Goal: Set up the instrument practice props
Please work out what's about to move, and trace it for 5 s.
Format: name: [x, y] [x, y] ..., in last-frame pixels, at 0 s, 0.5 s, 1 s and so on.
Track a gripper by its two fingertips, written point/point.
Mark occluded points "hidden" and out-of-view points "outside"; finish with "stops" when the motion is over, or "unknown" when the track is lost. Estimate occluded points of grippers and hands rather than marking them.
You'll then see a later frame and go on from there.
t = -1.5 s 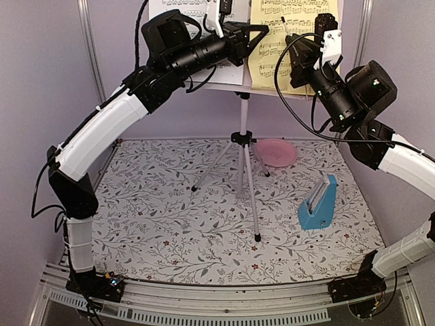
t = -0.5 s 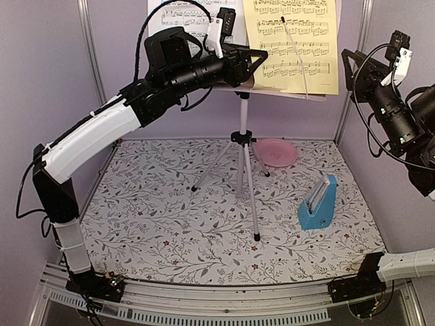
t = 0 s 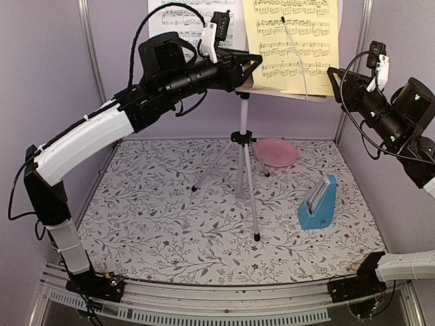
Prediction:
robot's left gripper: [250, 56]/[259, 59] [252, 57]/[258, 59] [254, 45]/[254, 45] [254, 44]/[254, 44] [258, 46]/[258, 46] [258, 46]/[258, 46] [258, 46]/[258, 46] [257, 46]/[257, 46] [258, 44]/[258, 44] [255, 50]/[255, 50] [252, 51]/[252, 51]
robot's right gripper: [329, 69]/[338, 71] [331, 71]/[331, 71] [319, 81]/[319, 81] [320, 81]/[327, 82] [329, 78]/[346, 80] [334, 67]/[351, 67] [331, 69]/[335, 68] [333, 68]/[333, 68] [323, 81]/[323, 81] [321, 82]/[322, 82] [319, 82]/[322, 82]

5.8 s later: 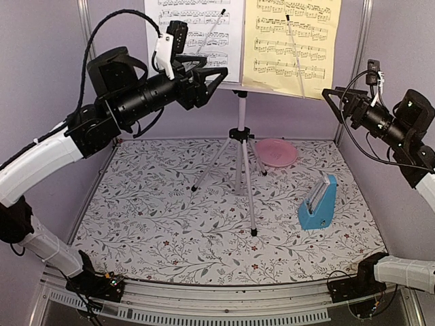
yellow sheet music: [290, 46] [290, 46] [290, 46] [290, 46] [290, 46] [266, 40] [237, 34] [226, 32] [222, 31] stops
white sheet music: [194, 37] [194, 37] [194, 37] [194, 37] [194, 37] [177, 33] [159, 29] [154, 28] stops
tripod music stand: [241, 109] [241, 109] [241, 109] [241, 109] [241, 109] [224, 103] [203, 93] [196, 88] [193, 86] stops
robot's left gripper: [207, 61]/[227, 71] [186, 135]/[202, 149] [202, 153]/[213, 170] [216, 151]/[222, 163] [219, 152]/[221, 158] [206, 145]/[207, 148] [186, 134]/[188, 136] [178, 125]/[180, 127] [171, 126]/[180, 133] [158, 121]/[180, 132] [159, 130]/[184, 135]
robot's right gripper: [324, 91]/[336, 90] [310, 145]/[320, 144] [274, 178]/[284, 176] [251, 201]/[261, 197] [242, 207]/[251, 205] [229, 193]/[232, 192] [213, 176]/[216, 175] [203, 163]/[205, 163] [199, 164]/[205, 162] [196, 159]/[210, 154] [225, 144]/[246, 139]

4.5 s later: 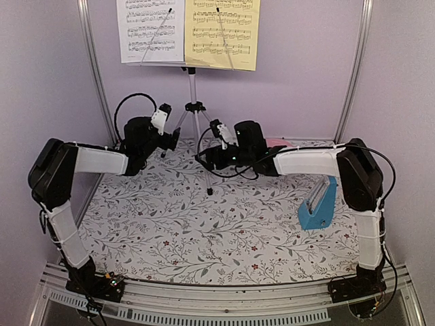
blue metronome: [318, 205] [318, 205] [318, 205] [318, 205] [317, 205] [302, 206] [261, 204] [233, 214] [230, 216] [234, 216] [239, 217]
robot's left gripper: [157, 120]/[179, 130] [159, 132]/[184, 136] [173, 147]/[198, 153] [175, 152]/[199, 158] [177, 152]/[201, 159] [178, 152]/[202, 159] [181, 162]/[202, 172] [179, 188]/[196, 197] [189, 211]/[198, 218] [209, 234]/[212, 236] [239, 233]/[241, 236]
robot's right gripper: [196, 157]/[211, 153] [229, 144]/[250, 138] [299, 144]/[324, 149] [314, 176]/[338, 183] [311, 180]/[334, 185] [303, 181]/[317, 181] [262, 179]/[270, 173] [229, 187]/[231, 176] [225, 189]/[228, 168] [246, 185]/[259, 177] [250, 186]/[266, 183]

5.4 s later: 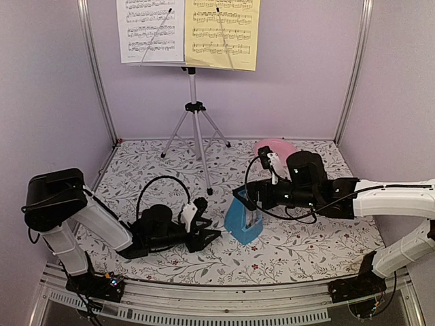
blue metronome: [243, 217] [243, 217] [243, 216] [243, 216] [242, 216] [241, 215] [241, 214] [242, 214] [240, 214] [234, 215] [229, 215]
robot's left gripper: [212, 223]/[220, 233] [207, 225]/[218, 240] [219, 215]/[229, 235] [223, 219]/[230, 236] [223, 221]/[227, 230] [217, 218]/[224, 232] [212, 225]/[215, 229] [221, 222]/[223, 225] [225, 216]/[227, 219] [219, 202]/[226, 209] [192, 199]/[208, 215]
robot's right gripper: [234, 192]/[256, 187] [231, 199]/[251, 194] [234, 198]/[249, 193] [234, 197]/[249, 193] [234, 196]/[248, 191] [226, 197]/[248, 190] [266, 190]/[279, 190] [261, 213]/[270, 212] [257, 217]/[263, 216] [246, 232]/[252, 230] [235, 237]/[242, 235]

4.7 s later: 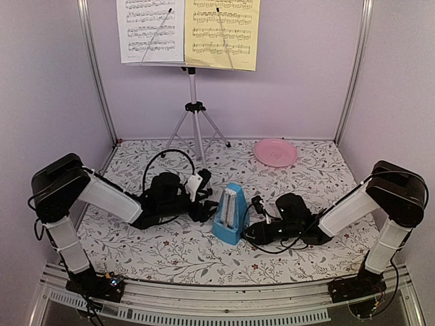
blue metronome: [231, 215] [228, 215] [228, 215] [228, 215] [224, 212] [213, 208] [211, 201] [211, 200] stops
robot's left gripper: [209, 195]/[221, 206] [195, 199]/[210, 217] [214, 191]/[234, 207] [226, 191]/[243, 203] [222, 193]/[237, 203] [213, 188]/[228, 201] [213, 177]/[229, 191] [214, 176]/[230, 190] stops
robot's right gripper: [241, 235]/[247, 234] [240, 240]/[249, 237] [248, 234]/[259, 230] [249, 232]/[262, 228] [242, 230]/[253, 226] [240, 225]/[249, 221] [228, 223]/[236, 219] [220, 214]/[226, 211] [222, 217]/[230, 213] [223, 212]/[231, 209] [225, 212]/[230, 210]

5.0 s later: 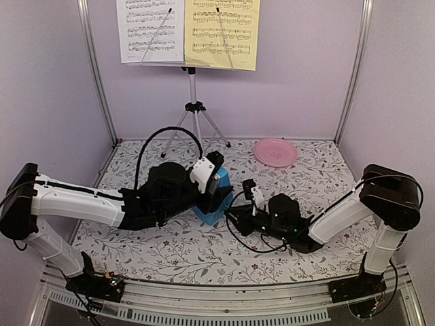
blue metronome: [213, 198] [213, 199] [214, 201] [216, 205] [225, 207] [232, 212] stops
robot's left gripper: [215, 173]/[231, 188] [216, 174]/[232, 188] [215, 177]/[231, 192] [214, 180]/[228, 197] [232, 185]/[245, 201] [238, 190]/[250, 204] [228, 190]/[245, 209] [219, 186]/[231, 204] [224, 186]/[233, 201] [226, 186]/[233, 197] [227, 186]/[233, 196]
robot's right gripper: [225, 212]/[230, 210] [226, 213]/[227, 212] [226, 215]/[226, 215] [226, 217]/[227, 217] [235, 224]/[244, 219] [248, 217]/[262, 209] [248, 195]/[266, 189] [230, 185]/[250, 180] [230, 189]/[248, 186] [236, 187]/[250, 186] [234, 187]/[247, 186]

